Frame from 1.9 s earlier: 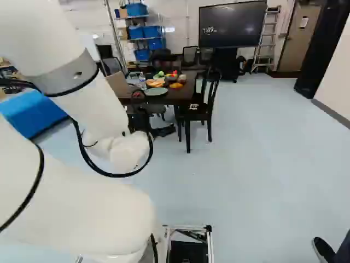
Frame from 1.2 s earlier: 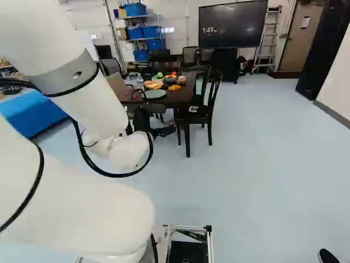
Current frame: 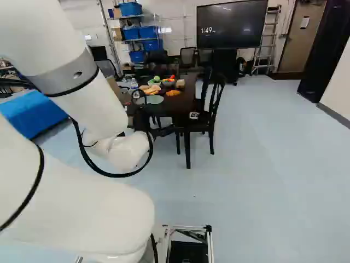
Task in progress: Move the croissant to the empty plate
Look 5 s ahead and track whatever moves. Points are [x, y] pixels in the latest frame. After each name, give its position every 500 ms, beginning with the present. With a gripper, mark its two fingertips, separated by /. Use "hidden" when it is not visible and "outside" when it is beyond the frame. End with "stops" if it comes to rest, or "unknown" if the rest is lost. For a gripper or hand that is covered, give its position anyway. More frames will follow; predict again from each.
golden croissant: [173, 93] [173, 95] [174, 98] [174, 101] [170, 104] [168, 107] [167, 111] [167, 112] [166, 114] [165, 116] [164, 119]

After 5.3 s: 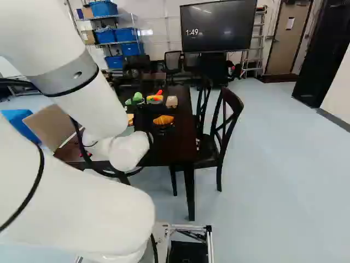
black gripper with orange fingertips: [172, 125]/[131, 125] [172, 125]/[131, 125] [172, 124]/[131, 124] [171, 116]/[133, 115] [171, 106]/[135, 106] [170, 102]/[137, 102] [171, 102]/[140, 101] [172, 102]/[143, 101] [173, 103]/[145, 101] [174, 106]/[147, 104] [174, 109]/[149, 106]

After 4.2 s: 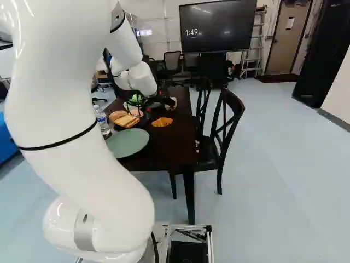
black gripper with orange fingertips: [174, 104]/[147, 102] [174, 107]/[148, 105] [173, 110]/[149, 107] [173, 112]/[150, 109] [172, 114]/[151, 109] [171, 115]/[152, 109] [170, 118]/[154, 109] [167, 120]/[156, 109] [164, 122]/[159, 109] [161, 122]/[162, 108] [160, 125]/[163, 111]

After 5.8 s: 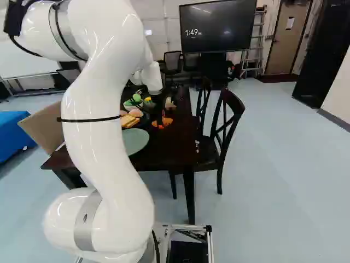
golden croissant: [162, 122] [162, 122] [162, 123] [162, 122] [162, 121] [161, 120] [158, 117] [154, 114] [145, 117] [141, 122] [137, 128]
black gripper with orange fingertips: [161, 128]/[164, 114] [161, 127]/[164, 115] [161, 126]/[163, 117] [161, 125]/[163, 117] [161, 124]/[163, 116] [161, 122]/[162, 114] [157, 119]/[159, 112] [152, 117]/[155, 110] [144, 119]/[147, 112] [140, 125]/[143, 118] [136, 130]/[139, 123]

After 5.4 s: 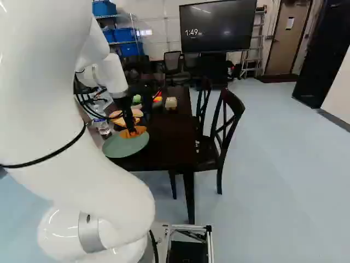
golden croissant: [133, 132] [135, 137] [135, 140] [135, 140] [135, 140] [135, 140] [135, 140] [136, 138] [140, 132] [143, 126] [146, 120]
black gripper with orange fingertips: [133, 134]/[136, 127] [134, 139]/[137, 130] [133, 139]/[137, 125] [135, 136]/[138, 117] [142, 135]/[144, 115] [149, 137]/[152, 115] [153, 139]/[156, 116] stops

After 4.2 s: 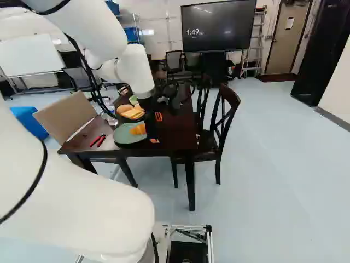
golden croissant: [141, 129] [144, 124] [147, 118] [149, 114] [150, 113] [150, 113] hidden hidden hidden hidden hidden
black gripper with orange fingertips: [154, 141]/[159, 118] [154, 141]/[159, 118] [154, 141]/[159, 118] [154, 141]/[159, 118] [155, 141]/[159, 118] [156, 142]/[159, 118] [161, 142]/[158, 118] [166, 142]/[155, 118] [172, 139]/[149, 119] [174, 134]/[143, 119] [175, 130]/[137, 120]

